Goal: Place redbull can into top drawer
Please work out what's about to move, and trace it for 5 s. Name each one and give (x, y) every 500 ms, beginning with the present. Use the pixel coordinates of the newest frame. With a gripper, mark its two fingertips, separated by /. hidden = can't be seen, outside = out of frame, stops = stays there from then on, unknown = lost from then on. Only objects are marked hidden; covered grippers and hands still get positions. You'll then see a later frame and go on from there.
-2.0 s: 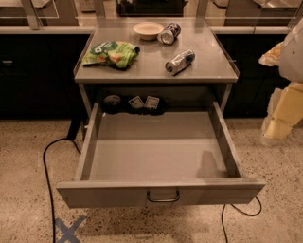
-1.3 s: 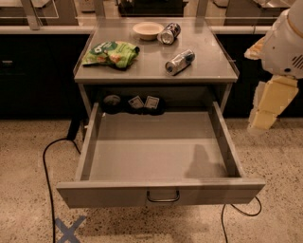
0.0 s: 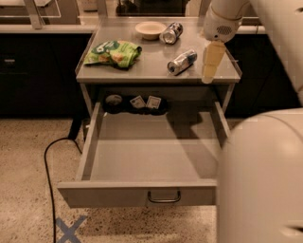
silver and blue Red Bull can: (180, 62) (180, 62) (180, 62) (180, 62) (180, 62) (180, 62) (180, 62) (181, 63) (181, 64) (183, 58) (184, 43)
robot gripper: (206, 82)/(200, 35) (205, 76)/(200, 29) (202, 72)/(198, 28) (197, 71)/(195, 29) (191, 75)/(188, 34) (184, 78)/(181, 39) (181, 84)/(177, 46) (178, 81)/(175, 50) (176, 79)/(173, 54) (175, 71)/(173, 52) (174, 55)/(173, 35)

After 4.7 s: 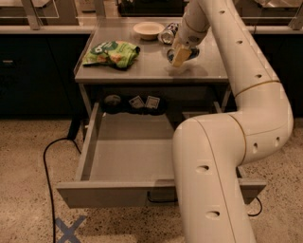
silver and blue Red Bull can: (183, 54) (184, 37) (192, 25) (202, 15) (213, 6) (196, 44) (178, 78) (169, 95) (162, 102) (150, 113) (143, 125)
robot gripper: (176, 66)/(173, 47) (172, 49)/(173, 29) (176, 36)/(178, 17) (184, 25)/(184, 9) (191, 14)/(190, 0) (175, 54)/(182, 29) (158, 88)/(165, 63) (150, 105)/(156, 81) (144, 112)/(149, 88) (133, 122)/(137, 101) (126, 135)/(128, 115)

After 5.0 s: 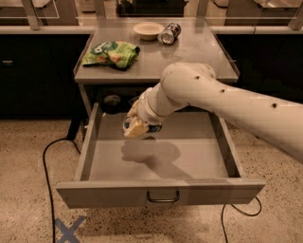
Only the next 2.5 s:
silver and blue Red Bull can: (143, 125) (143, 131) (145, 140) (147, 147) stops
robot gripper: (126, 135)/(128, 115) (127, 141)/(129, 122) (128, 150)/(130, 132) (129, 157)/(131, 140) stops

